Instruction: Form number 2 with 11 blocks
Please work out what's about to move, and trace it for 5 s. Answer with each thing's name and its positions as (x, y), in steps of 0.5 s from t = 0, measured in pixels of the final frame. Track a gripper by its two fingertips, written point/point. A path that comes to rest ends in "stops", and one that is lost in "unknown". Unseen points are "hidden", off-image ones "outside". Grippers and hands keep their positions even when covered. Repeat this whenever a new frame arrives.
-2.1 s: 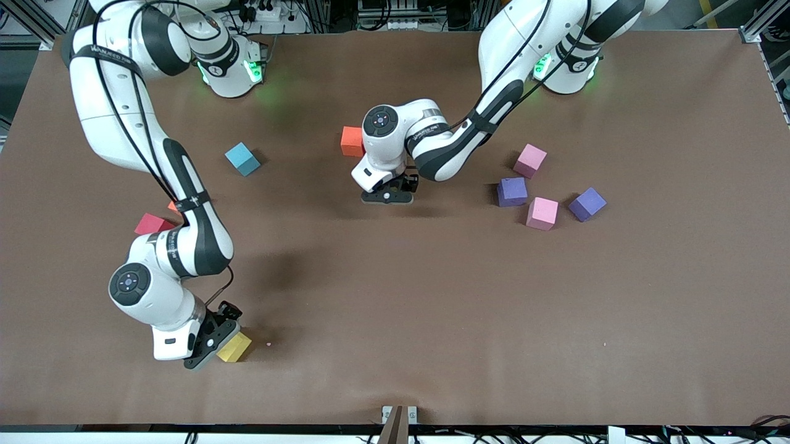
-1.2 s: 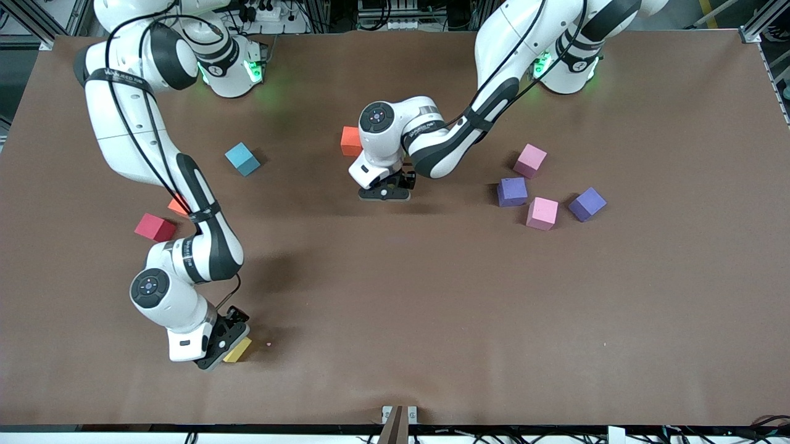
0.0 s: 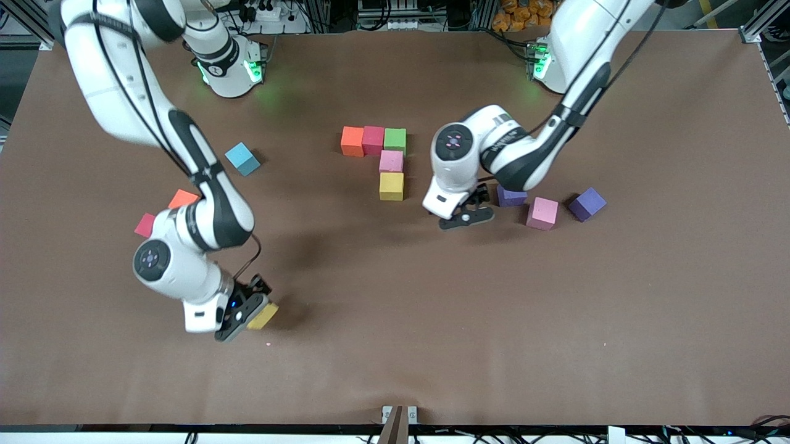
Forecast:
yellow block: (262, 314) (298, 265) (326, 231) (342, 218) (355, 205) (360, 200) (365, 194) (366, 191) stops
robot's left gripper: (442, 214)/(474, 206) (479, 205)/(511, 199) (493, 200)/(524, 193) (494, 196)/(525, 189) (498, 197)/(528, 190) (498, 197)/(529, 191) (500, 197)/(531, 191) (494, 192)/(525, 190) (493, 190)/(524, 190) (497, 188)/(520, 188) (500, 193)/(520, 191)
robot's right gripper: (250, 320)/(267, 304) (284, 265)/(299, 248) (334, 222)/(347, 205) (338, 222)/(346, 204) (352, 211)/(358, 193) (356, 209)/(361, 191) (362, 203)/(366, 186) (366, 199)/(369, 182) (368, 197)/(372, 180) stops

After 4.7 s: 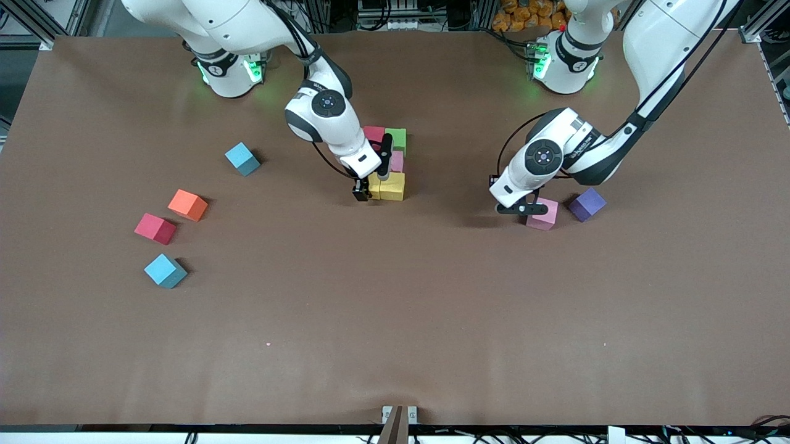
purple block: hidden (510, 196) (498, 203) (472, 203) (442, 199) (412, 192) (373, 184) (346, 182) stops
robot's left gripper: (500, 188)/(520, 188) (499, 199)/(519, 195) (488, 205)/(506, 195) (465, 208)/(481, 194) (439, 206)/(452, 190) (401, 194)/(413, 177) (365, 191)/(371, 172) (341, 190)/(344, 172) (330, 190)/(332, 172) stops
robot's right gripper: (369, 198)/(371, 180) (367, 202)/(371, 176) (365, 207)/(370, 180) (360, 204)/(366, 177) (324, 204)/(334, 175) (229, 237)/(250, 207) (164, 249)/(192, 223) (138, 286)/(169, 262) (141, 299)/(168, 274) (140, 296)/(167, 270) (135, 293)/(158, 264)

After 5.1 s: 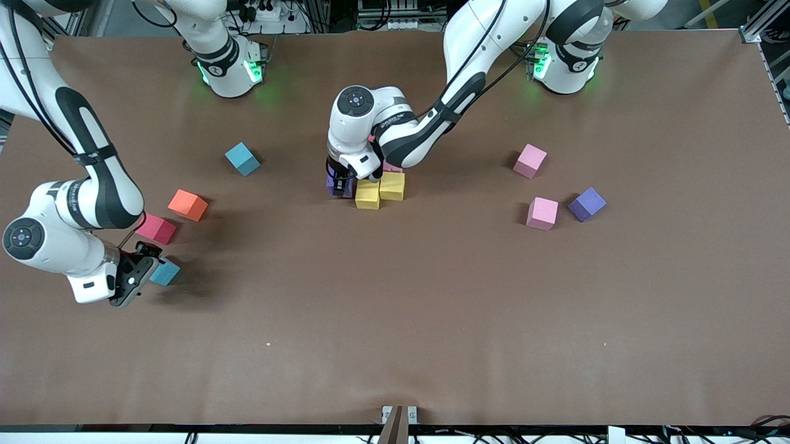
light blue block: (163, 271) (163, 271) (163, 271) (162, 274) (178, 277) (208, 271) (253, 250) (297, 230) (326, 213) (332, 215) (338, 221)
robot's left gripper: (336, 192)/(338, 174) (340, 195)/(342, 177) (342, 195)/(344, 177) (344, 196)/(346, 178) (340, 197)/(344, 169) (349, 196)/(352, 167) (425, 245)/(425, 212) (488, 244)/(492, 211) (526, 237)/(542, 208) (527, 229)/(556, 212) (523, 224)/(557, 219)
robot's right gripper: (137, 292)/(159, 263) (144, 285)/(164, 256) (149, 280)/(167, 253) (153, 281)/(165, 263) (156, 286)/(169, 268) (190, 280)/(206, 264) (236, 254)/(254, 243) (289, 227)/(309, 225) (319, 209)/(338, 210) (321, 213)/(340, 215) (332, 218)/(351, 220)

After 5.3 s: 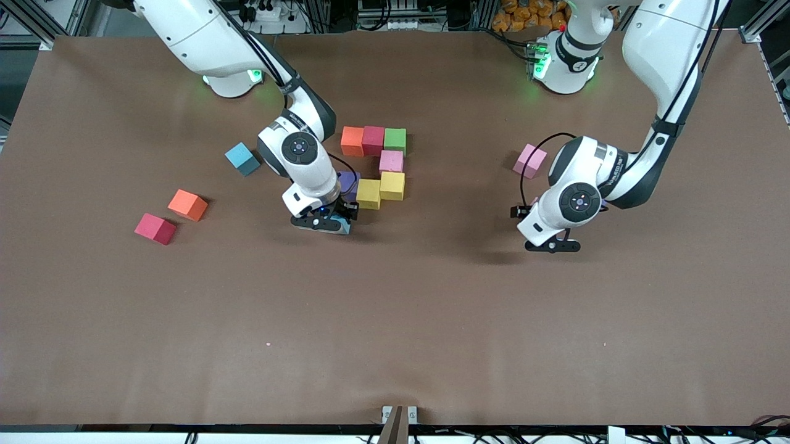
pink block: (542, 213) (542, 213) (542, 213) (542, 213) (542, 216) (538, 224) (527, 234) (516, 243) stops
robot's left gripper: (520, 216)/(554, 216) (525, 213)/(558, 215) (531, 214)/(565, 216) (528, 212)/(561, 215) (531, 212)/(553, 214) (533, 227)/(554, 227) (515, 235)/(537, 233) (503, 245)/(524, 241) stops
robot's right gripper: (329, 219)/(348, 222) (334, 216)/(352, 218) (330, 215)/(349, 217) (330, 215)/(349, 217) (330, 215)/(349, 217) (330, 216)/(348, 217) (330, 215)/(349, 217) (332, 214)/(350, 215) (329, 212)/(354, 214) (328, 216)/(358, 218) (308, 227)/(343, 229)

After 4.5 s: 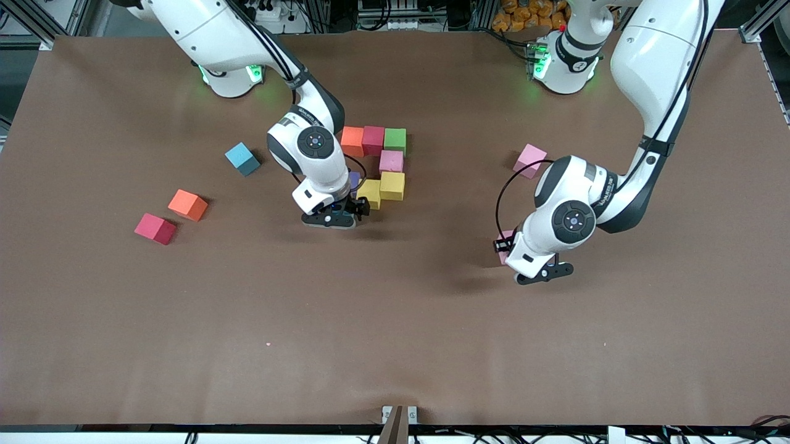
pink block: (513, 247) (514, 245) (515, 244) (514, 240) (514, 236) (517, 237) (540, 248) (557, 258) (546, 254) (534, 252) (533, 252)
robot's left gripper: (502, 248)/(523, 244) (502, 249)/(522, 243) (502, 248)/(523, 243) (505, 242)/(525, 232) (504, 238)/(523, 227) (507, 241)/(525, 230) (530, 252)/(547, 241) (551, 264)/(568, 252) (539, 262)/(554, 248) (527, 259)/(543, 245) (526, 259)/(541, 245)
robot's right gripper: (328, 216)/(358, 218) (309, 227)/(344, 228) (227, 254)/(266, 250) (164, 259)/(203, 249) (147, 247)/(183, 232) (144, 248)/(180, 232) (157, 245)/(190, 228) (157, 241)/(189, 224) (158, 240)/(189, 221) (138, 242)/(166, 221) (140, 244)/(164, 219)

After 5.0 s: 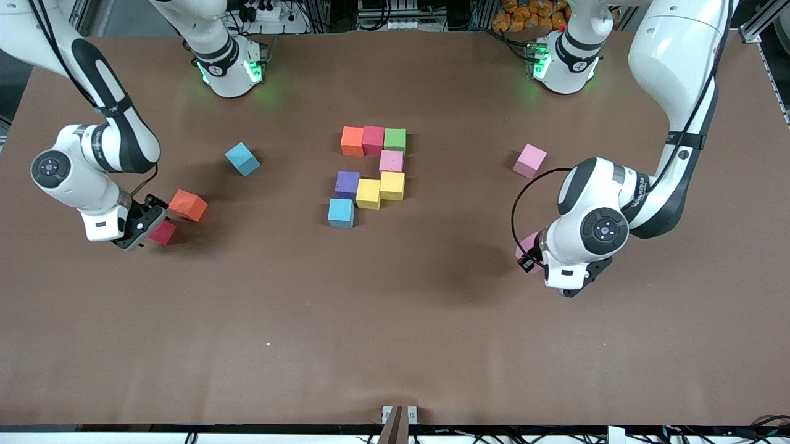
red block: (159, 231) (159, 231) (160, 232) (162, 234) (195, 232) (261, 225) (308, 231) (334, 239) stops
robot's right gripper: (140, 244)/(164, 219) (142, 244)/(163, 219) (145, 244)/(162, 220) (145, 245)/(157, 228) (181, 243)/(197, 226) (250, 228)/(269, 216) (308, 224)/(329, 220) (322, 242)/(343, 241) (335, 242)/(354, 241) stops

